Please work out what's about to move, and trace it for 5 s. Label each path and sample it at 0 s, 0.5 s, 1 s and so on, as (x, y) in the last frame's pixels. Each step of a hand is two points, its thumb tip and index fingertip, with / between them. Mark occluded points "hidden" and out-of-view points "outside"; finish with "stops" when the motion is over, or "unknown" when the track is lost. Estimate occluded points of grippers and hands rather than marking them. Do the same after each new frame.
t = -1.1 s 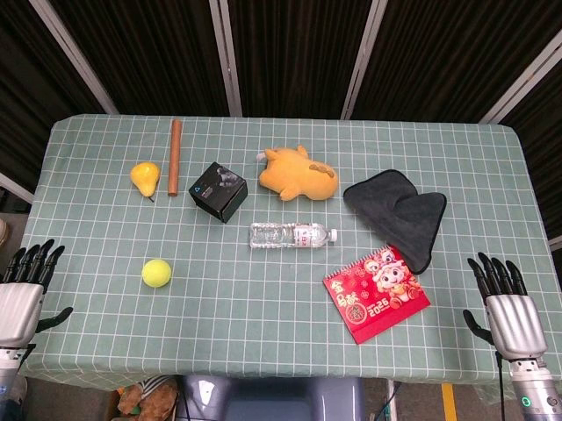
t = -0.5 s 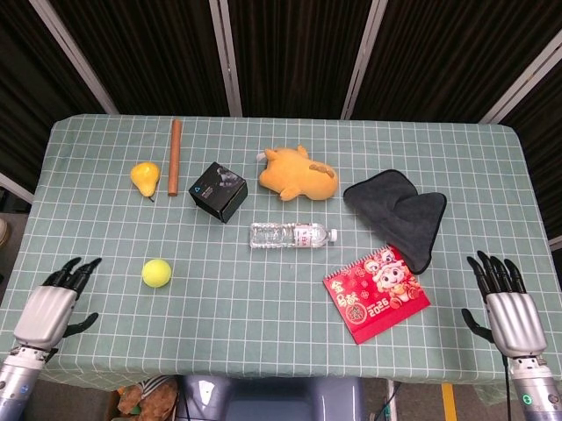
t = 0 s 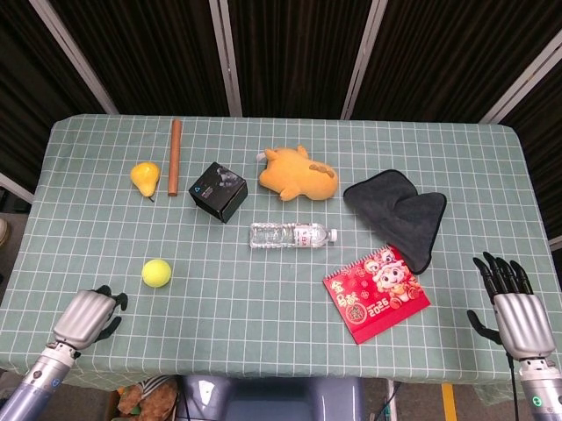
yellow tennis ball: (156, 273) (157, 272) (162, 264) (173, 258) (182, 248) (193, 235) (205, 224) (216, 215) (216, 212) (212, 208) (221, 204)
left robot hand: (120, 318)/(124, 309) (136, 311)/(138, 305) (151, 300)/(155, 294) (161, 283)/(163, 278) (167, 269)/(171, 263) (175, 260)/(181, 251) (183, 250)/(192, 236) (193, 252)/(206, 225) (190, 251)/(204, 217) (185, 248)/(200, 213) (194, 248)/(209, 211)
right robot hand: (469, 311)/(474, 258) (473, 310)/(480, 257) (484, 313)/(494, 261) (479, 313)/(490, 261) (483, 314)/(493, 261) (483, 315)/(493, 263) (481, 316)/(491, 264) stops

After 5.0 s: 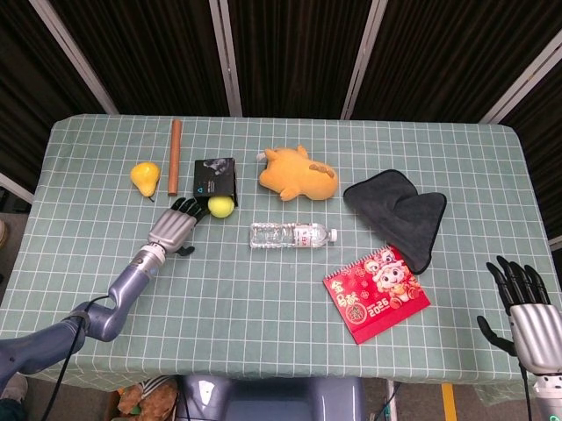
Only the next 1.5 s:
yellow tennis ball: (221, 204) (220, 199) (206, 192) (204, 190)
left robot hand: (194, 248)/(209, 211) (192, 242)/(206, 200) (180, 244)/(192, 196) (139, 275)/(146, 219)

